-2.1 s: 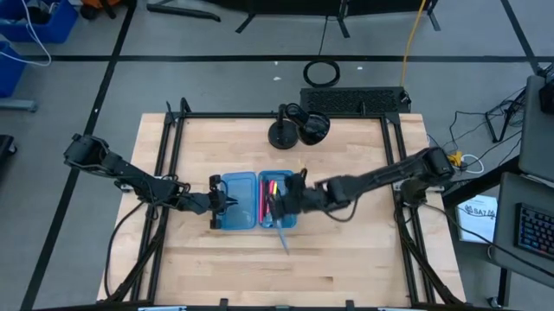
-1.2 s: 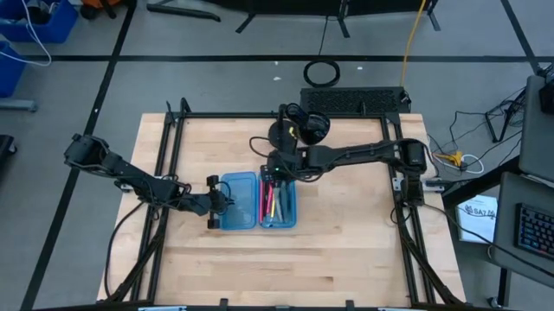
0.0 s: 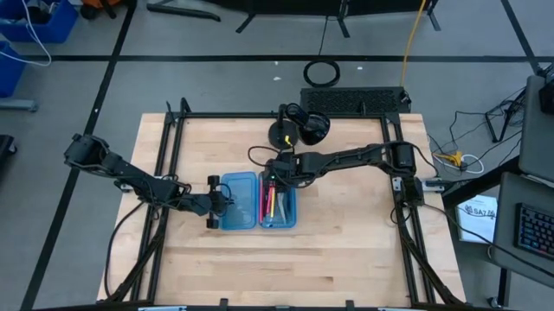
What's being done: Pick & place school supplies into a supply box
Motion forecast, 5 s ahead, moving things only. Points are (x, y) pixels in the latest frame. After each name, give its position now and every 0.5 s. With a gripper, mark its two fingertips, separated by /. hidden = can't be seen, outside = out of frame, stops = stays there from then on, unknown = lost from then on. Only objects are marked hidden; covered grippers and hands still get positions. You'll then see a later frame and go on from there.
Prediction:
robot's left gripper: (234, 201)/(234, 203) (236, 204)/(236, 206) (215, 211)/(215, 213) (205, 205)/(205, 206) (208, 209)/(208, 209) (208, 210)/(208, 210) (207, 212)/(207, 213) (210, 196)/(210, 198) (215, 198)/(215, 199) (218, 197)/(218, 197) (219, 187)/(219, 188)
robot's right gripper: (275, 180)/(279, 180) (277, 183)/(281, 183) (278, 182)/(282, 182) (280, 183)/(283, 182) (283, 190)/(286, 190) (279, 182)/(286, 181) (266, 178)/(270, 175) (262, 180)/(262, 180) (306, 176)/(306, 176) (325, 184)/(325, 184) (332, 181)/(332, 181)

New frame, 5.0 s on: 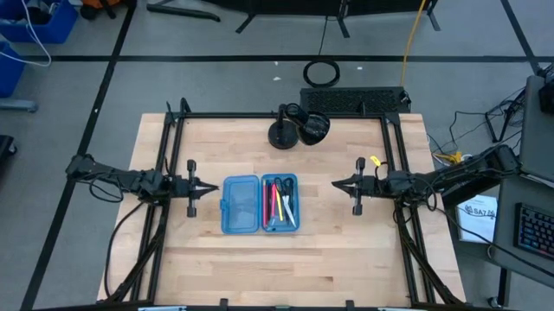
robot's left gripper: (219, 187)/(219, 188) (220, 178)/(220, 179) (220, 178)/(220, 178) (221, 180)/(221, 180) (221, 181)/(221, 181) (221, 180)/(221, 180) stops
robot's right gripper: (332, 181)/(332, 181) (333, 182)/(333, 182) (336, 189)/(336, 189) (341, 189)/(341, 189) (340, 177)/(340, 177) (344, 177)/(344, 177) (350, 178)/(350, 178) stops

